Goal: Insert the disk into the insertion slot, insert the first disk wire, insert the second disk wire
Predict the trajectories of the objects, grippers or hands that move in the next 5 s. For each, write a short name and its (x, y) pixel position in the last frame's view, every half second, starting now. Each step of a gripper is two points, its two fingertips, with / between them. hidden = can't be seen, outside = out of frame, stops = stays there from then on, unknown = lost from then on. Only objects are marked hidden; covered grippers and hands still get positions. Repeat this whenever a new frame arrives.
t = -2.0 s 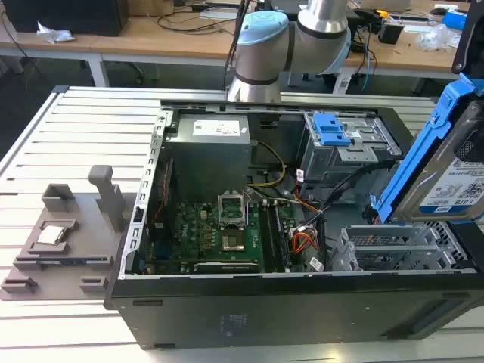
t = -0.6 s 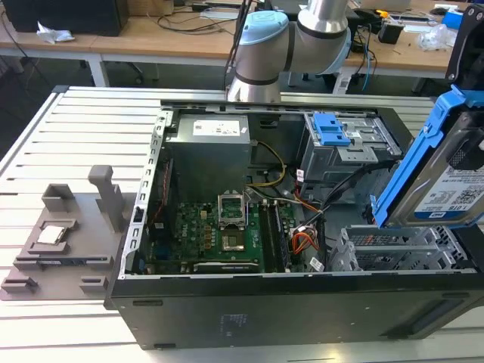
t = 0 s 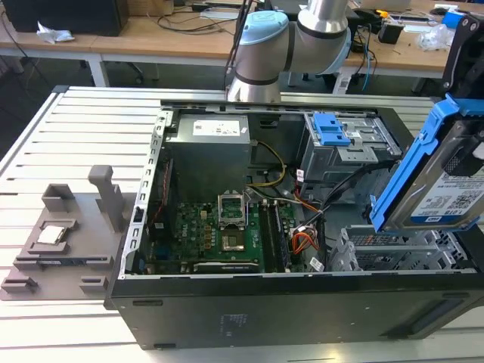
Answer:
hard disk in blue caddy: (457, 173) (454, 176) (452, 178) (450, 180) (448, 182) (446, 184) (444, 187) (442, 188) (440, 188) (437, 188) (434, 189)
gripper: (444, 145)/(460, 165) (441, 150)/(456, 169) (439, 153)/(454, 172) (437, 155)/(452, 175) (436, 157)/(450, 176) (434, 160)/(448, 180) (430, 165)/(444, 184) (429, 164)/(442, 184) (425, 165)/(439, 184) (421, 165)/(434, 184) (421, 166)/(433, 185)

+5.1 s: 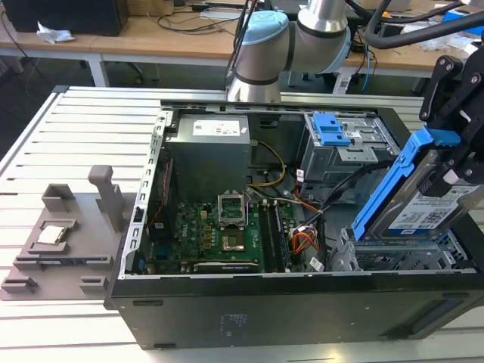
hard disk in blue caddy: (433, 189) (431, 192) (429, 195) (427, 197) (425, 202) (422, 206) (419, 211) (417, 214) (405, 228) (376, 261) (376, 261)
gripper: (420, 167)/(433, 186) (419, 170)/(431, 189) (416, 170)/(428, 189) (413, 175)/(425, 193) (410, 180)/(421, 198) (407, 184)/(418, 202) (404, 188)/(415, 207) (401, 192)/(412, 210) (401, 192)/(412, 211) (400, 190)/(413, 213) (402, 195)/(410, 209)

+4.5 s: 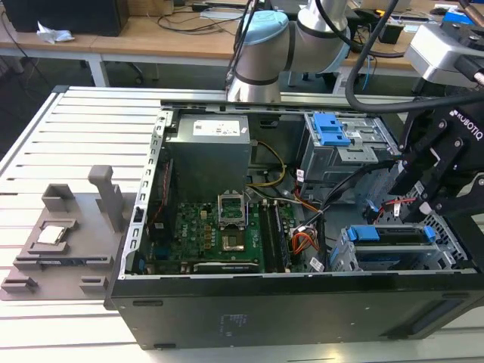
gripper: (400, 190)/(413, 213) (402, 195)/(410, 209) (406, 201)/(406, 202) (406, 201)/(406, 202) (411, 201)/(411, 201) (419, 198)/(419, 199) (423, 197)/(424, 197) (428, 197)/(428, 197) (427, 200)/(427, 200) stops

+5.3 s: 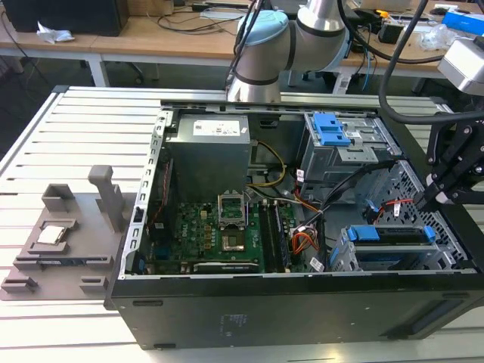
gripper: (427, 201)/(428, 202) (428, 201)/(428, 202) (425, 196)/(425, 197) (418, 185)/(419, 185) (412, 174)/(413, 175) (409, 169)/(410, 169) (414, 170)/(414, 170) (419, 175)/(419, 176) (425, 183)/(426, 183) (431, 189)/(431, 189) (426, 182)/(437, 196)

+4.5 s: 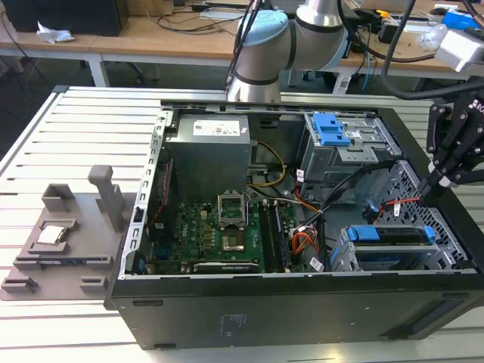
gripper: (431, 189)/(431, 189) (426, 182)/(437, 196) (423, 178)/(435, 192) (420, 172)/(432, 186) (422, 174)/(434, 187) (423, 179)/(436, 192) (421, 187)/(435, 199) (422, 190)/(436, 203) (421, 190)/(435, 203) (426, 195)/(430, 198) (426, 195)/(430, 198)

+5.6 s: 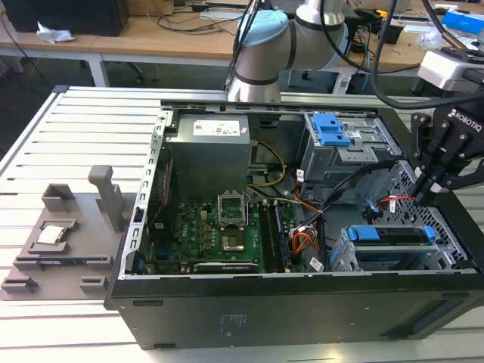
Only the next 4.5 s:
red disk wire with black connector: (405, 199) (399, 209) (395, 212) (392, 209) (393, 215) (394, 220) stops
gripper: (417, 193)/(421, 197) (409, 201)/(413, 205) (412, 213)/(416, 217) (406, 205)/(409, 209) (406, 215)/(409, 219) (408, 218)/(410, 222) stops

